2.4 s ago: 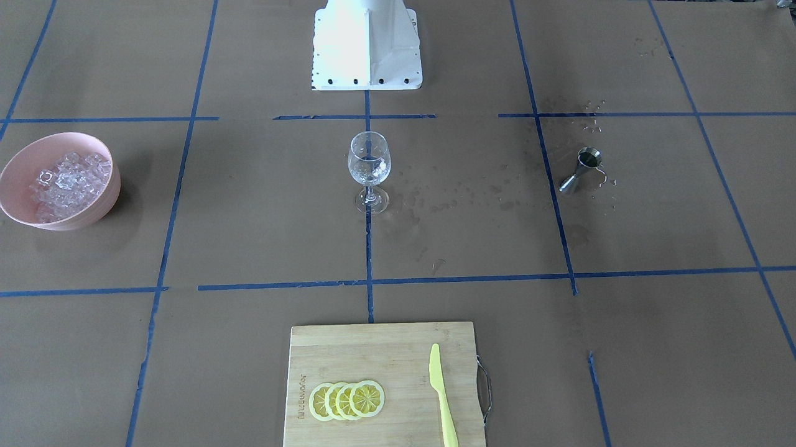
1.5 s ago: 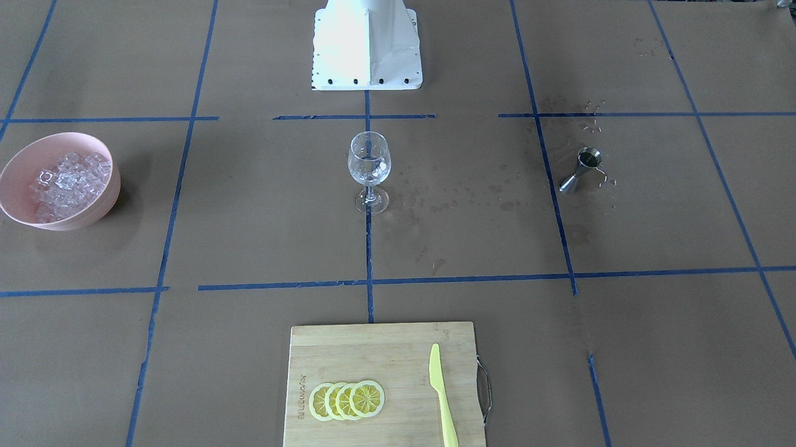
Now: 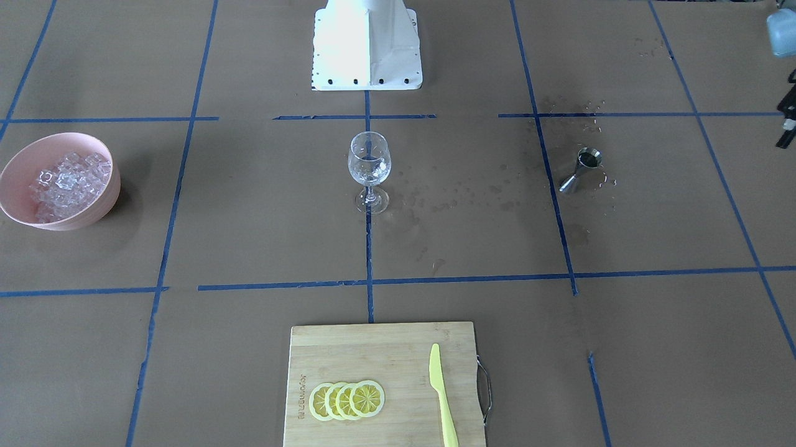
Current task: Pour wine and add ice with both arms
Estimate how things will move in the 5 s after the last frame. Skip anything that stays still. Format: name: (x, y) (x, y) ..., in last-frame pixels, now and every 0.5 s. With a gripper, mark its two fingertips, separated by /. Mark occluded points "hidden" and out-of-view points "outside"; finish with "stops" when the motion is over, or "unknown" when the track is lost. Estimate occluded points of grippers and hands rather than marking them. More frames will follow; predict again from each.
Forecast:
robot's left gripper: outside/(785, 148) (716, 186)/(661, 166) (659, 176)/(609, 159) (623, 169)/(577, 158) (608, 167)/(565, 159) (596, 175)/(555, 168) (588, 183)/(555, 177) (585, 183)/(565, 180) (588, 184)/(567, 180) stops

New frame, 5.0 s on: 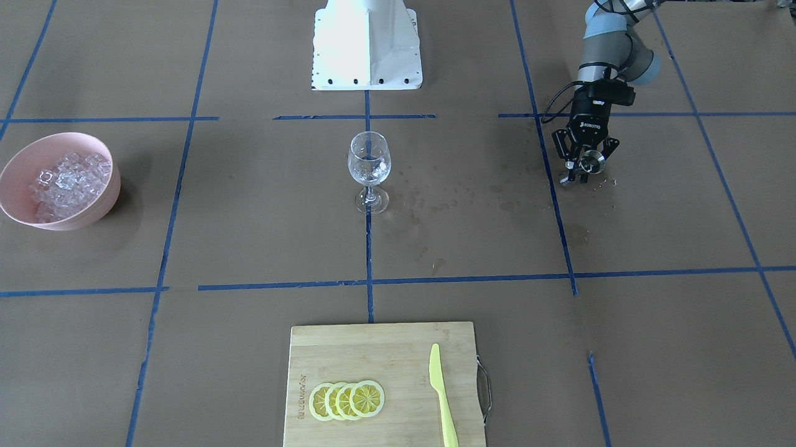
steel jigger: (581, 169) (557, 156) (533, 144) (510, 132) (474, 132) (438, 133) (403, 134) (408, 136) (411, 136) stops
robot's left gripper: (582, 182)/(572, 181) (578, 172)/(569, 169) (560, 154)/(549, 150) (513, 150)/(502, 147) (463, 156)/(452, 155) (422, 152)/(412, 151) (408, 154)/(399, 154) (414, 155)/(406, 156) (417, 151)/(411, 154) stops

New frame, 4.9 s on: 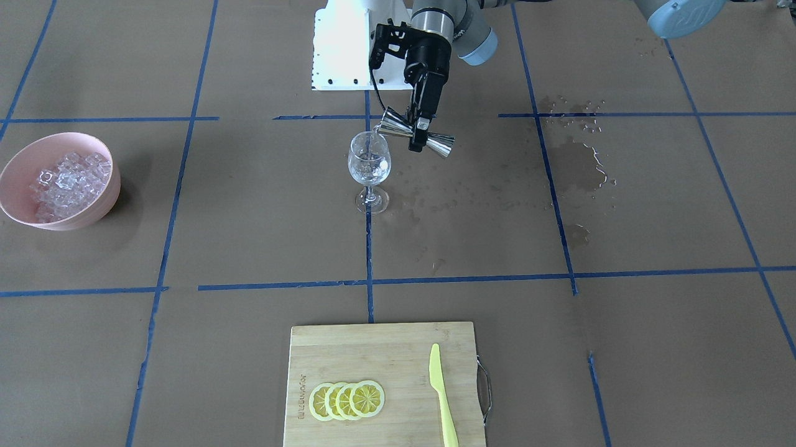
steel jigger: (414, 133) (411, 130) (411, 122) (413, 110) (414, 99) (431, 105) (476, 114) (526, 121) (577, 116) (592, 126) (591, 137)
robot's left gripper: (420, 147)/(417, 152) (415, 143)/(414, 149) (412, 139)/(413, 145) (413, 122)/(411, 130) (421, 114)/(413, 120) (434, 122)/(424, 125) (480, 132)/(469, 134) (530, 137)/(519, 137) (581, 132)/(570, 129) (590, 143)/(580, 138) (582, 160)/(573, 155)

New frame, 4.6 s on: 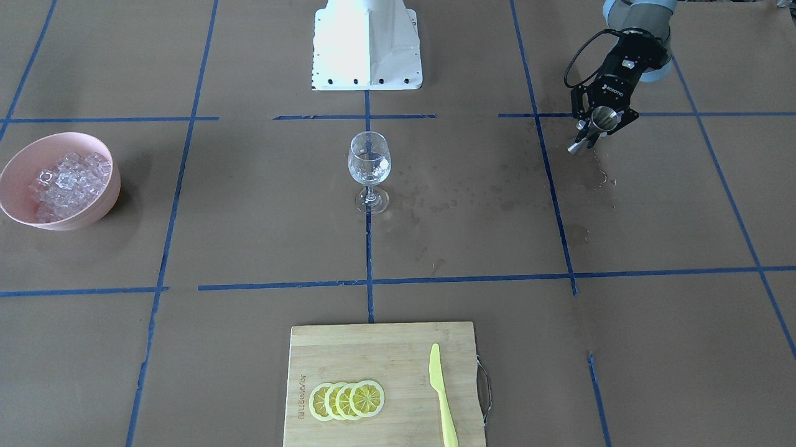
steel jigger: (593, 129) (591, 139) (588, 149) (586, 159) (580, 162) stops
robot's left gripper: (588, 147)/(579, 143) (580, 164)/(572, 160) (580, 175)/(571, 171) (582, 176)/(573, 173) (581, 178)/(572, 174) (572, 180)/(563, 177) (573, 181)/(563, 178) (573, 181)/(564, 178) (575, 182)/(562, 178) (578, 182)/(559, 176) (598, 179)/(557, 167)

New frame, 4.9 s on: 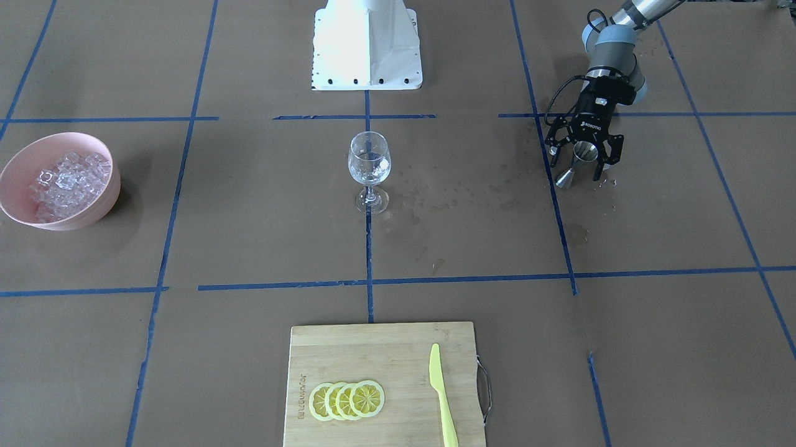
robot's left gripper: (595, 180)/(555, 167) (607, 174)/(566, 162) (615, 160)/(572, 146) (645, 162)/(596, 148) (715, 203)/(654, 192) outside/(728, 242) outside/(788, 252) outside outside outside outside

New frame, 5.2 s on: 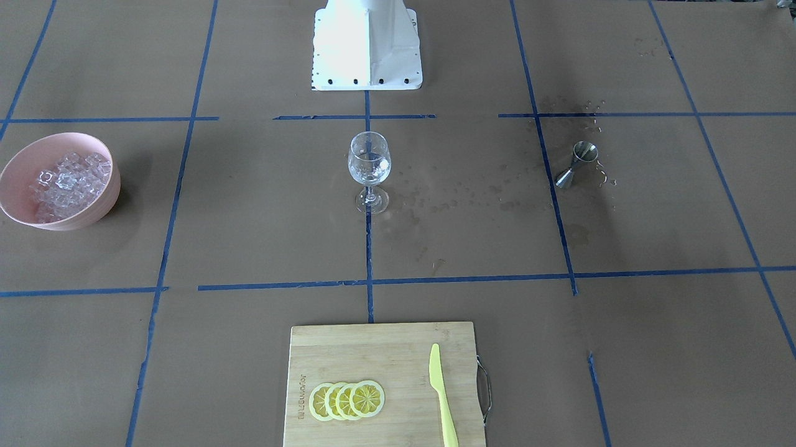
clear ice cube: (65, 180) (65, 180) (65, 180) (65, 180) (65, 180) (65, 179) (113, 166) (171, 153) (262, 135) (344, 124) (361, 132)
robot's right gripper: outside (25, 154)/outside (68, 170)/(22, 174) (79, 183)/(45, 185) (83, 185)/(54, 187) (77, 185)/(64, 186) (88, 169)/(75, 171) (162, 163)/(147, 166) (284, 127)/(269, 130) (366, 130)/(352, 132) (383, 140)/(369, 142)

